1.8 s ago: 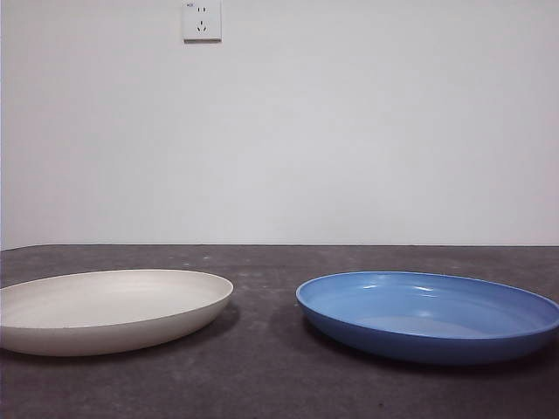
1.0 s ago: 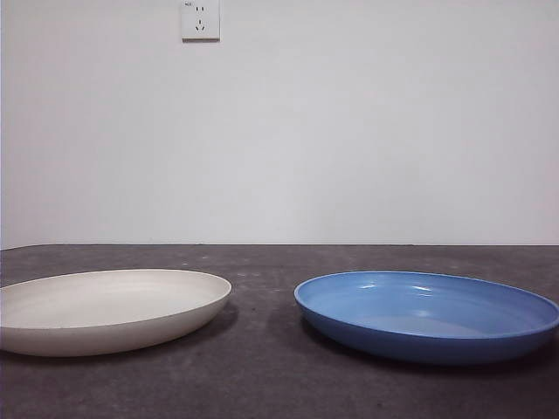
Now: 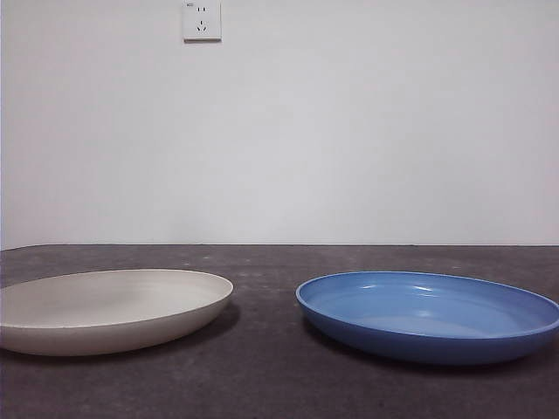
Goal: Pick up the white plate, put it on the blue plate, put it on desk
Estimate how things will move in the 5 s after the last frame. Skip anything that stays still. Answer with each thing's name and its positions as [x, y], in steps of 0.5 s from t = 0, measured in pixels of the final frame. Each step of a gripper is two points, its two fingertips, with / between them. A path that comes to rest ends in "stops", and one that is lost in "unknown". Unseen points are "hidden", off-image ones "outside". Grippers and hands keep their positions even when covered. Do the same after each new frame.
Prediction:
left gripper: outside outside outside [66, 2]/[64, 6] [62, 15]/[58, 23] [35, 20]/[13, 45] outside [64, 113]/[0, 145] [67, 175]/[0, 208] [73, 240]/[0, 275] [71, 264]/[0, 296]
right gripper: outside outside outside outside [532, 4]/[535, 12] [549, 12]/[553, 31] outside outside outside outside outside

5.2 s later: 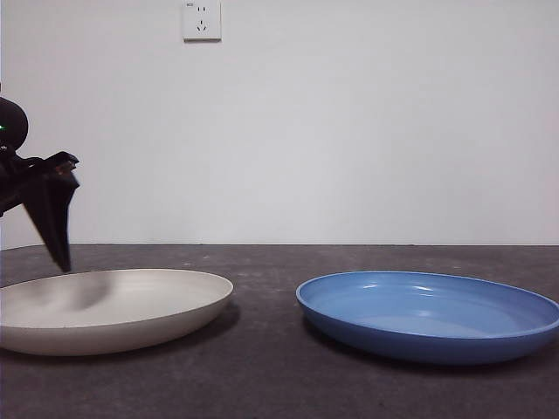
white plate: [107, 312] [108, 312] [116, 308] [149, 263] [262, 198] [376, 191] [426, 239] [432, 277] [433, 288] [426, 295] [424, 298]
left gripper: [67, 271]/[0, 302] [41, 293]/[0, 308] [26, 304]/[1, 314] [58, 244]/[33, 249] [164, 179]/[147, 189] [266, 176]/[258, 194] [310, 220]/[301, 236] [318, 254]/[307, 264] [319, 266]/[306, 271] [337, 265]/[296, 277] [365, 232]/[294, 267]

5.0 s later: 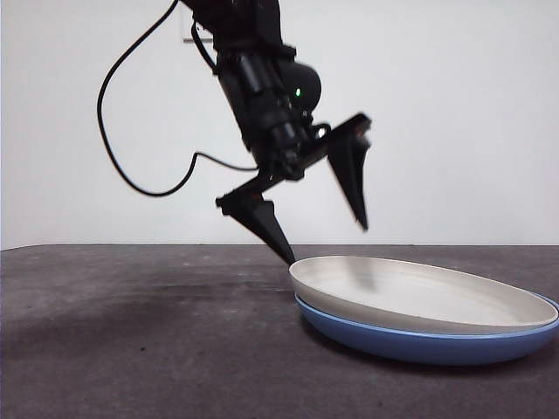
left gripper: [366, 230]/[294, 266] [366, 163]/[283, 208] [336, 0]/[260, 42] outside outside outside outside outside outside outside outside
right gripper: outside outside outside outside outside outside outside [513, 99]/[557, 129] [487, 163]/[557, 195] [477, 231]/[557, 262] [476, 270]/[556, 297]

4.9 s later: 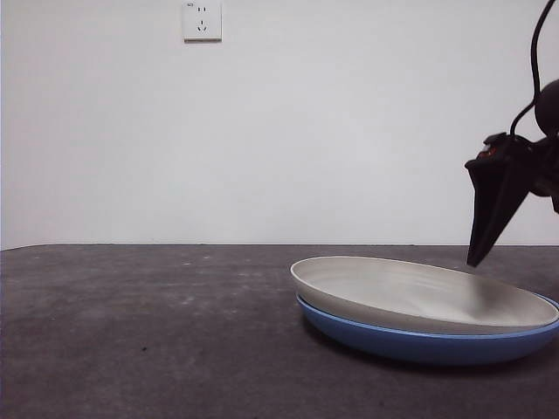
white plate: [424, 298] [424, 298] [423, 298] [412, 289] [363, 243] [306, 229] [266, 270] [262, 289] stops
blue plate: [428, 317] [428, 317] [428, 317] [416, 308] [369, 262] [313, 247] [272, 288] [267, 308] [270, 310] stops
right gripper: [472, 265]/[557, 295] [495, 287]/[547, 305] [518, 312]/[543, 313] [514, 308]/[532, 305] [463, 254]/[484, 250] [406, 234]/[426, 232] [368, 275]/[388, 273] [364, 295]/[384, 291] [362, 282]/[414, 299] [382, 178]/[465, 210] outside

